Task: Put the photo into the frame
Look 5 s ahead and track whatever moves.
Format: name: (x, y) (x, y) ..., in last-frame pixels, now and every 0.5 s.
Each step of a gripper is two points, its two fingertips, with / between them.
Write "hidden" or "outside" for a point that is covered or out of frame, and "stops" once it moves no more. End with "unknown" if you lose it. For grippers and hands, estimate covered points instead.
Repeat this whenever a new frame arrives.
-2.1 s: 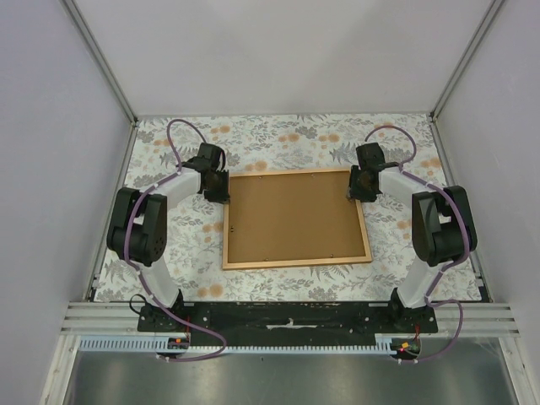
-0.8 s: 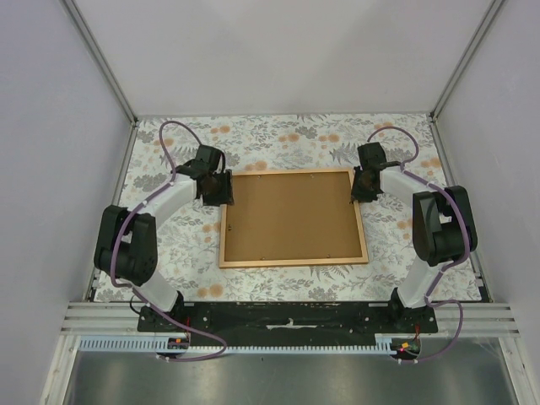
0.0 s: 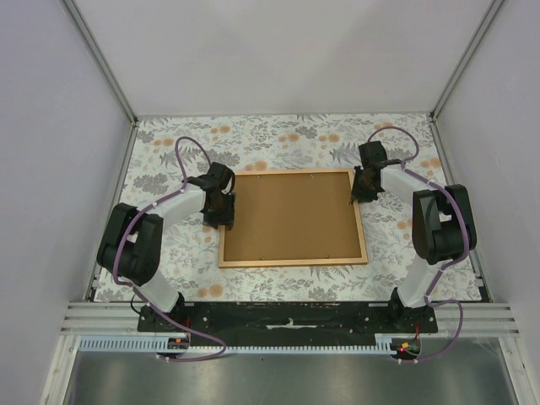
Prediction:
robot's left gripper: (218, 227)/(230, 227) (221, 227)/(228, 227) (222, 225)/(227, 225) (222, 221)/(227, 220) (220, 219)/(227, 218) (215, 218)/(227, 216) (212, 213)/(225, 211) (269, 225)/(281, 234) (300, 235)/(306, 247) (302, 223)/(312, 231) (294, 227)/(305, 233)
robot's right gripper: (354, 200)/(358, 201) (354, 200)/(358, 201) (355, 199)/(359, 200) (356, 199)/(359, 200) (356, 198)/(359, 199) (356, 199)/(360, 199) (356, 199)/(359, 200) (353, 193)/(359, 195) (354, 179)/(372, 184) (359, 189)/(371, 194) (353, 209)/(362, 211)

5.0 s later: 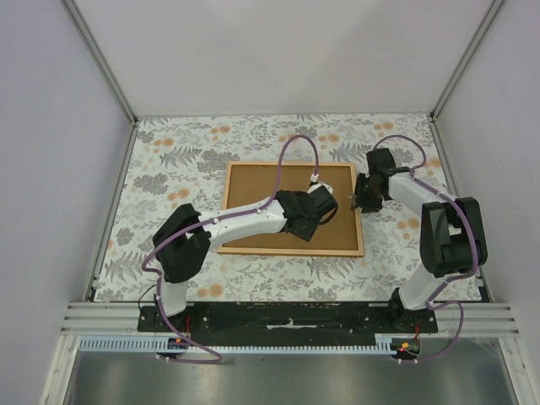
wooden picture frame: (292, 208) (293, 207) (294, 198) (297, 193) (297, 192) (297, 192) (297, 192) (294, 189) (292, 182) (294, 173) (296, 165)
robot's left gripper: (294, 227)/(305, 233) (298, 225)/(310, 233) (313, 228)/(324, 243) (312, 241)/(316, 259) (312, 237)/(316, 252) (313, 232)/(314, 243) (309, 225)/(310, 230) (308, 223)/(309, 227) (308, 209)/(310, 213) (316, 183)/(318, 188) (312, 168)/(314, 174)
robot's right gripper: (352, 208)/(362, 211) (355, 210)/(361, 211) (362, 205)/(362, 205) (365, 195)/(365, 195) (365, 195)/(365, 195) (366, 195)/(366, 195) (366, 195)/(366, 195) (362, 193)/(369, 193) (362, 168)/(388, 174) (378, 143)/(405, 153) (401, 142)/(425, 158)

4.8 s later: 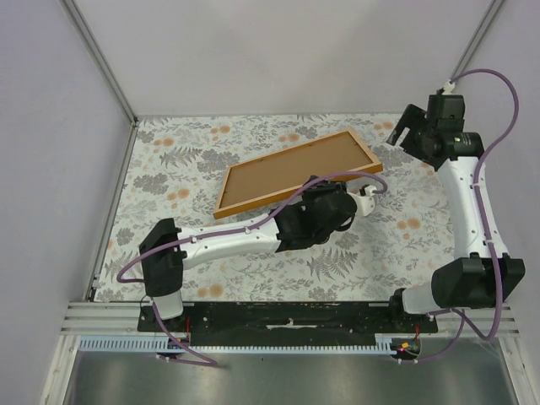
wooden picture frame: (294, 171) (297, 158) (297, 153) (292, 150) (278, 155) (260, 161) (262, 176) (272, 195) (281, 211) (281, 217) (280, 219)
robot's left gripper: (314, 177)/(316, 183) (316, 153)/(319, 160) (316, 142)/(319, 149) (308, 129)/(313, 135) (289, 117)/(296, 121) (260, 113)/(267, 115) (226, 121)/(232, 120) (232, 157)/(235, 154) (243, 184)/(245, 181) (240, 193)/(244, 189) (223, 194)/(233, 187)
robot's right gripper: (391, 140)/(417, 153) (395, 139)/(417, 156) (385, 155)/(404, 172) (372, 159)/(386, 176) (362, 158)/(376, 175) (348, 164)/(362, 179) (340, 171)/(354, 185) (336, 172)/(351, 185) (335, 172)/(352, 185) (335, 176)/(352, 188) (335, 177)/(352, 189)

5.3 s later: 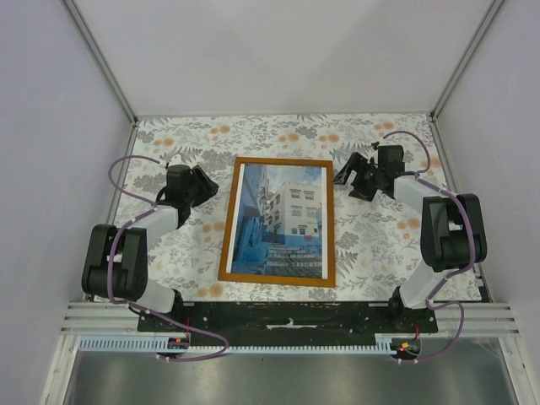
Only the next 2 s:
robot's left gripper: (205, 193)/(216, 186) (211, 221)/(212, 220) (225, 224)/(226, 224) (227, 225)/(229, 224) (217, 186)/(243, 181)
robot's right gripper: (331, 182)/(349, 193) (328, 199)/(345, 209) (326, 198)/(343, 208) (325, 195)/(342, 205) (333, 174)/(356, 184)

